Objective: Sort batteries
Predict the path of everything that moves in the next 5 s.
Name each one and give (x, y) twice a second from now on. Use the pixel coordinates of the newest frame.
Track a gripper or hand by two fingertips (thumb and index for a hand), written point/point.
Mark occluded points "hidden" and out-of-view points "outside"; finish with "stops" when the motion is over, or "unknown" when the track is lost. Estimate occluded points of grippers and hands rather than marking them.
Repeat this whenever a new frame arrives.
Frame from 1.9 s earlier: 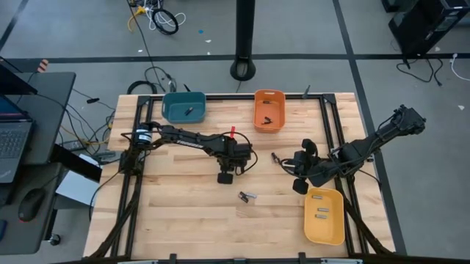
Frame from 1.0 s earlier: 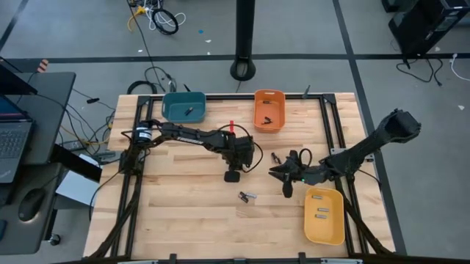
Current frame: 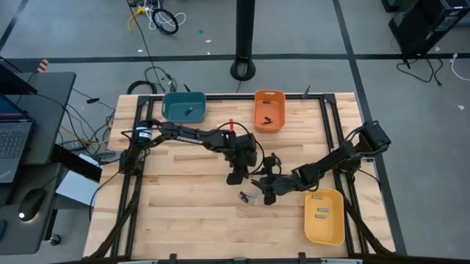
silver battery: (248, 177) (249, 177) (250, 177) (250, 177) (262, 180) (270, 182) hidden hidden hidden hidden hidden
robot's left gripper: (248, 176)/(248, 177) (249, 177)/(248, 178) (250, 177)/(249, 178) (250, 176)/(249, 179) (256, 166)/(254, 171) (257, 162)/(255, 168) (244, 151)/(243, 158) (237, 148)/(236, 155) (237, 148)/(236, 154) (237, 150)/(236, 156) (237, 152)/(237, 155)
robot's right gripper: (252, 182)/(251, 173) (251, 179)/(251, 175) (251, 178)/(251, 176) (251, 178)/(251, 176) (261, 178)/(261, 175) (284, 192)/(283, 189) (315, 204)/(315, 202) (319, 208)/(320, 206) (317, 207)/(318, 205) (324, 204)/(325, 202) (325, 207)/(326, 204)

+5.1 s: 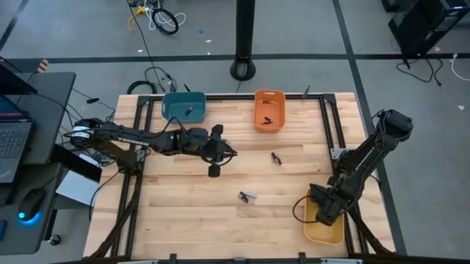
black battery: (276, 158) (276, 158) (276, 158) hidden (276, 158) (276, 158) hidden hidden hidden (231, 135) (229, 137)
robot's left gripper: (237, 153)/(237, 155) (237, 155)/(237, 155) (231, 158)/(231, 159) (220, 151)/(220, 152) (219, 145)/(219, 145) (219, 146)/(219, 146) (219, 146)/(219, 146) (219, 145)/(219, 145) (221, 143)/(220, 145) (226, 137)/(225, 147) (232, 134)/(230, 148)
robot's right gripper: (325, 207)/(326, 204) (324, 207)/(325, 201) (295, 188)/(295, 188) (270, 163)/(271, 161) (272, 153)/(276, 148) (272, 156)/(276, 152) (271, 156)/(272, 155) (263, 154)/(265, 152) (239, 140)/(240, 138) (228, 137)/(229, 134) (228, 139)/(228, 136)

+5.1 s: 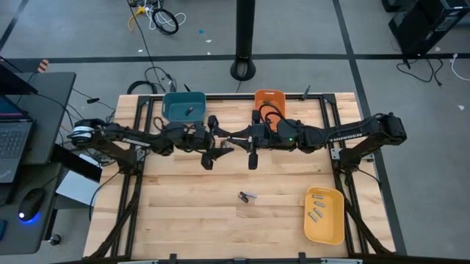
robot's left gripper: (235, 135)/(234, 148) (237, 138)/(236, 145) (237, 140)/(237, 143) (235, 130)/(235, 133) (208, 117)/(209, 119) (187, 110)/(189, 111) (184, 112)/(185, 113) (184, 110)/(187, 113) (189, 103)/(195, 109) (199, 101)/(204, 107) (208, 107)/(213, 115)
robot's right gripper: (227, 139)/(228, 135) (227, 139)/(228, 136) (228, 140)/(228, 135) (240, 133)/(242, 127) (256, 131)/(257, 130) (261, 126)/(261, 125) (261, 123)/(261, 123) (263, 124)/(263, 124) (262, 124)/(262, 123) (276, 111)/(276, 111) (296, 97)/(296, 97)

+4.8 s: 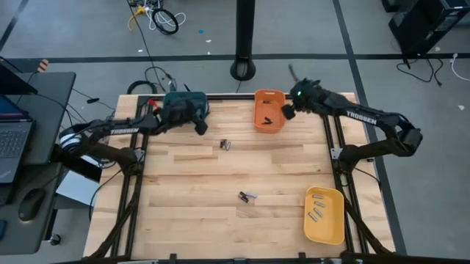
hand: outside outside outside outside outside (328, 255)/(345, 242) (330, 247)/(344, 230) (333, 245)/(346, 225) stops

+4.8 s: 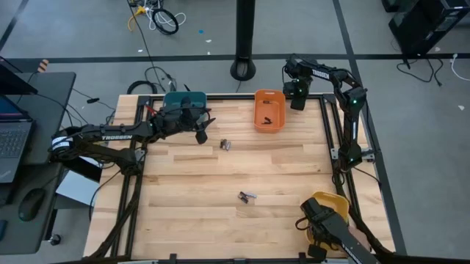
robot's right gripper: (299, 104)/(299, 104) (298, 103)/(299, 102) (298, 105)/(298, 100) (297, 105)/(297, 101) (297, 105)/(297, 102) (298, 106)/(298, 102) (296, 105)/(296, 100) (298, 104)/(299, 99) (297, 105)/(297, 100) (297, 104)/(298, 99) (294, 97)/(296, 93)

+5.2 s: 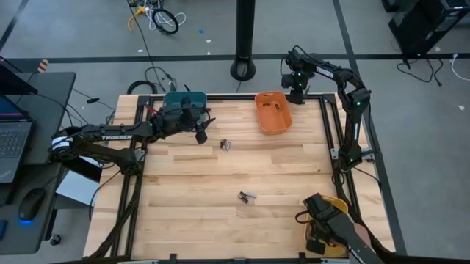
robot's left gripper: (212, 109)/(216, 118) (211, 110)/(215, 119) (211, 110)/(216, 119) (211, 110)/(215, 119) (211, 110)/(215, 119) (211, 110)/(215, 119) (211, 110)/(215, 119) (211, 110)/(216, 118) (212, 112)/(216, 120) (215, 118)/(216, 122) (216, 124)/(217, 124)
robot's right gripper: (294, 98)/(295, 94) (298, 104)/(298, 100) (298, 105)/(298, 101) (298, 106)/(298, 103) (298, 106)/(298, 101) (298, 107)/(298, 102) (299, 104)/(299, 104) (299, 106)/(299, 105) (293, 100)/(293, 99) (296, 106)/(296, 106) (298, 126)/(298, 126)

